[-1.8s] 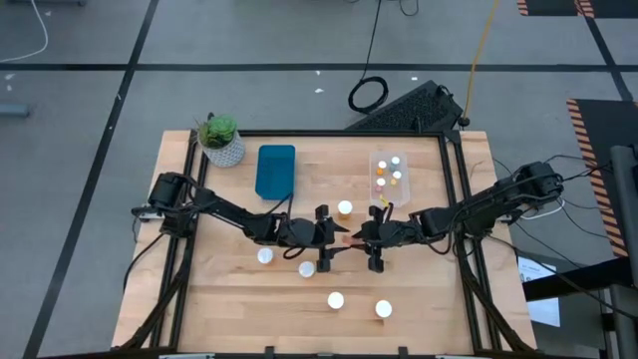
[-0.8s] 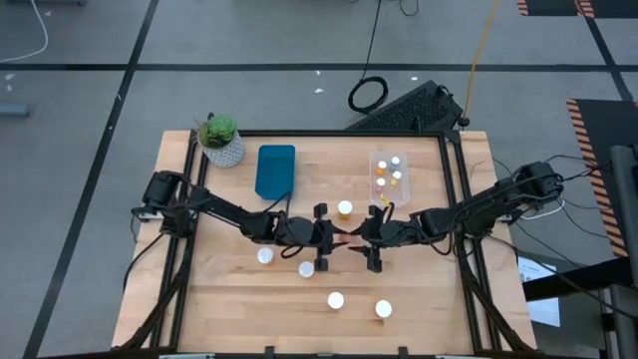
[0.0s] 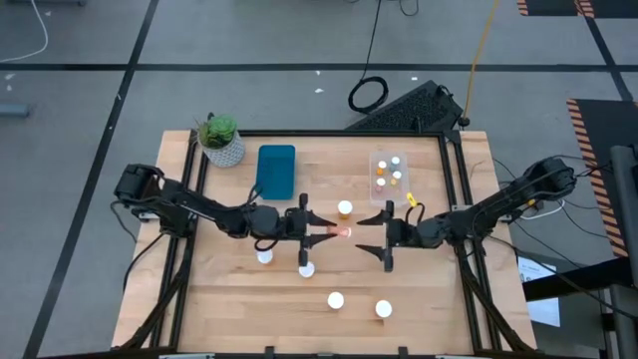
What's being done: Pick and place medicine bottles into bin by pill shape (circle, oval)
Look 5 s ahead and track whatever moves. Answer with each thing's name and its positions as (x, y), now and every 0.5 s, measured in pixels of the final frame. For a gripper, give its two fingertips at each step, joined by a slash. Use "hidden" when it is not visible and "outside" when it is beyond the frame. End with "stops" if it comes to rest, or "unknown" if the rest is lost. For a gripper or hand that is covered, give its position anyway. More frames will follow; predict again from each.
robot's left gripper: (337, 226)/(337, 235) (339, 231)/(339, 240) (338, 227)/(339, 236) (338, 227)/(339, 236) (338, 221)/(339, 239) (325, 210)/(328, 232) (325, 217)/(326, 235) stops
robot's right gripper: (355, 244)/(357, 224) (349, 243)/(351, 222) (347, 243)/(347, 227) (346, 239)/(346, 230) (348, 238)/(348, 229) (361, 215)/(363, 207) (383, 192)/(386, 186) (395, 189)/(398, 183) (394, 193)/(397, 187) stops

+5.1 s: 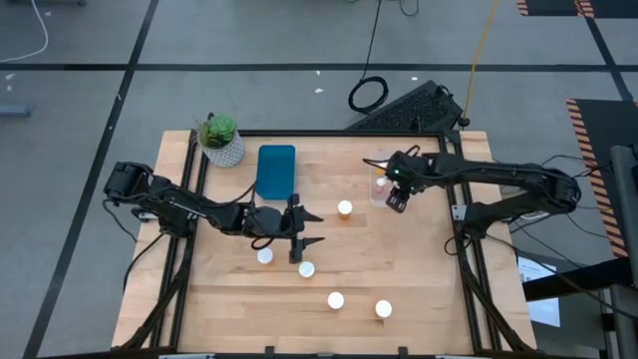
amber bottle with white cap: (265, 256) (265, 256) (265, 256) hidden hidden hidden hidden (286, 179) (281, 156) (275, 151) (272, 154)
robot's left gripper: (324, 221)/(325, 238) (295, 224)/(296, 241) (267, 239)/(267, 263) (266, 245)/(265, 268) (269, 244)/(266, 265) (268, 249)/(266, 263) (275, 226)/(273, 240) (288, 177)/(287, 192) (281, 142)/(284, 155) (270, 147)/(274, 159) (270, 153)/(274, 165)
robot's right gripper: (393, 193)/(398, 185) (385, 199)/(390, 189) (371, 231)/(373, 219) (371, 232)/(373, 220) (371, 233)/(373, 220) (371, 233)/(373, 220) (371, 233)/(373, 220) (371, 229)/(372, 217) (369, 223)/(371, 210) stops

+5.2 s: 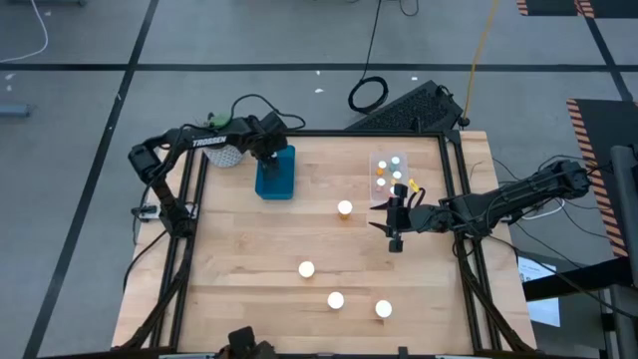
robot's left gripper: (269, 153)/(273, 164) (269, 149)/(275, 163) (272, 142)/(278, 158) (293, 152)/(300, 170) (319, 164)/(325, 184) (338, 191)/(338, 213) (345, 194)/(344, 217) (345, 199)/(343, 218) (346, 200)/(344, 216) stops
robot's right gripper: (369, 222)/(371, 209) (369, 222)/(371, 209) (369, 222)/(371, 209) (370, 226)/(371, 213) (367, 222)/(368, 213) (359, 228)/(360, 222) (365, 230)/(366, 223) (368, 231)/(368, 224) stops

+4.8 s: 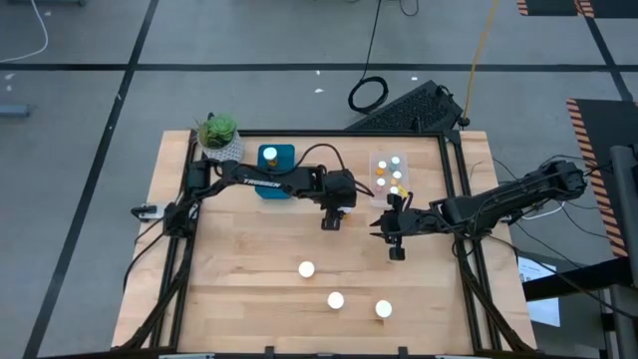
amber bottle with white cap: (345, 209) (323, 187) (301, 165) (290, 157) (286, 159) stops
robot's left gripper: (345, 200)/(344, 213) (332, 190)/(332, 204) (296, 155)/(299, 170) (284, 151)/(289, 164) (282, 150)/(289, 162) (282, 153)/(287, 165) (281, 155)/(287, 167) (280, 151)/(288, 167) (277, 167)/(283, 185) (276, 243)/(278, 263) (292, 275)/(293, 302)

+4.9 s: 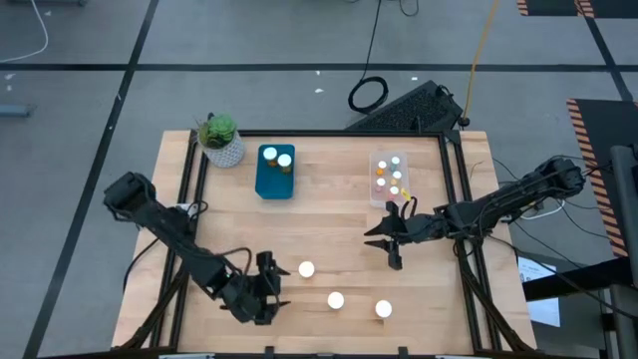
amber bottle with white cap: (306, 269) (306, 269) (306, 269) (306, 269) (306, 269) (306, 269) (308, 268) (300, 254) (282, 210) (271, 170) (266, 166)
robot's left gripper: (290, 275)/(290, 302) (294, 265)/(297, 293) (295, 251)/(296, 278) (301, 255)/(301, 281) (305, 256)/(306, 282) (307, 255)/(307, 280) (306, 259)/(306, 275) (301, 248)/(300, 263) (280, 203)/(283, 218) (266, 161)/(271, 175) (261, 159)/(268, 170)

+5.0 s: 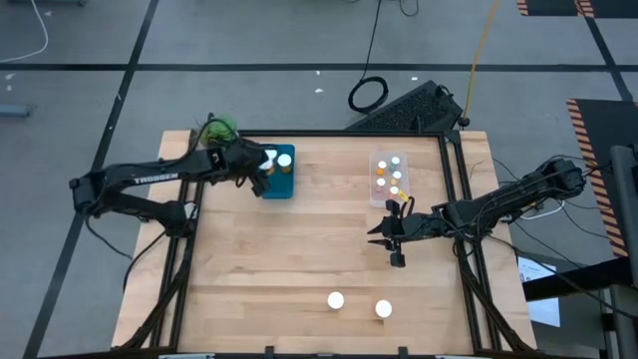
robot's left gripper: (261, 159)/(268, 170) (260, 159)/(268, 169) (262, 164)/(270, 174) (261, 162)/(271, 174) (266, 162)/(277, 179) (292, 214)/(297, 236) (315, 269)/(314, 296) (330, 286)/(328, 311) (336, 286)/(334, 312) (338, 289)/(336, 311) (338, 292)/(336, 308)

